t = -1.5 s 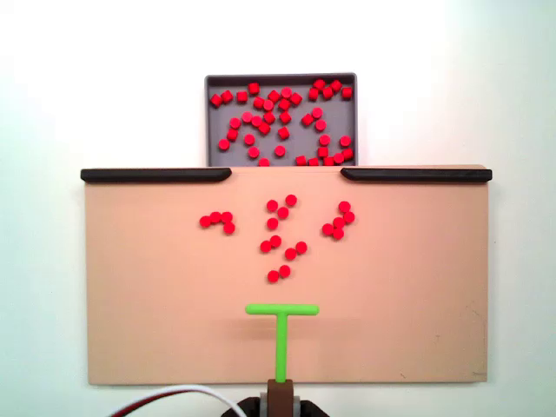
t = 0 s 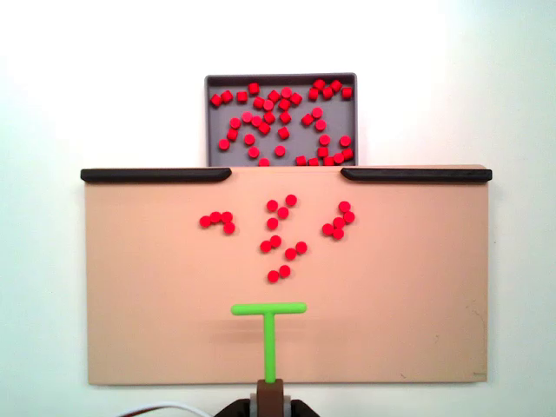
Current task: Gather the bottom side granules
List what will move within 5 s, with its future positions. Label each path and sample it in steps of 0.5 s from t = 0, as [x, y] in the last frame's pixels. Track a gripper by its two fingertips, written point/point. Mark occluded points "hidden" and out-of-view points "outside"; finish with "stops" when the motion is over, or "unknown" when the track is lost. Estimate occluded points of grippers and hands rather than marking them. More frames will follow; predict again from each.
green T-shaped pusher with brown handle: [269, 361] [272, 361] [279, 361] [280, 366] [279, 371] [281, 359] [278, 350] [278, 339] [276, 317] [273, 290] [273, 295]
red cylindrical granule: [273, 276] [273, 276] [273, 276] [273, 276] [273, 276] [273, 276] [273, 276] [273, 274] [272, 261] [270, 234] [268, 223]
red cylindrical granule: [285, 271] [285, 271] [285, 271] [285, 271] [285, 271] [285, 271] [285, 271] [285, 270] [285, 260] [284, 233] [283, 222]
red cylindrical granule: [290, 255] [290, 255] [290, 255] [290, 255] [290, 255] [290, 255] [290, 255] [290, 255] [291, 251] [293, 230] [295, 222]
red cylindrical granule: [301, 248] [301, 248] [301, 248] [301, 248] [301, 248] [301, 248] [301, 248] [301, 248] [302, 245] [305, 231] [306, 226]
red cylindrical granule: [266, 247] [266, 247] [266, 247] [266, 247] [266, 247] [266, 247] [266, 247] [266, 247] [265, 244] [260, 229] [258, 223]
red cylindrical granule: [275, 242] [275, 242] [275, 242] [275, 242] [275, 242] [275, 242] [275, 242] [275, 242] [275, 238] [276, 222] [276, 215]
red cylindrical granule: [272, 224] [272, 224] [272, 224] [272, 224] [272, 224] [272, 224] [272, 224] [272, 224] [271, 223] [267, 216] [265, 213]
black robot gripper: [248, 400]/[293, 400] [251, 400]/[296, 401] [257, 400]/[302, 401] [259, 407]/[301, 408] [260, 409]/[298, 410] [261, 391]/[299, 393] [258, 378]/[295, 381] [257, 367]/[295, 370] [257, 345]/[294, 347] [255, 318]/[293, 319] [255, 323]/[292, 324]

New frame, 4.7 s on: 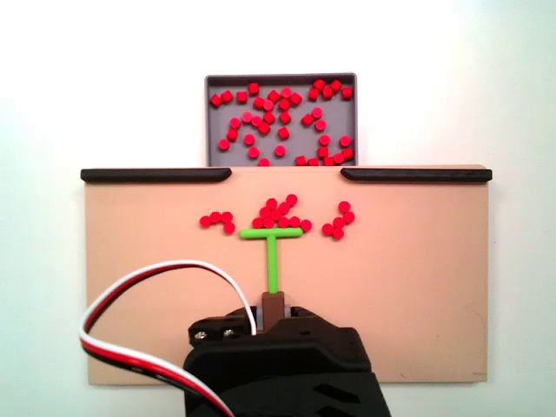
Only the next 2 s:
green T-shaped pusher with brown handle: [272, 280] [274, 306] [279, 332] stops
black robot gripper: [255, 307]/[292, 308] [255, 334]/[293, 335] [256, 365]/[300, 367] [255, 365]/[300, 367] [261, 366]/[304, 367]

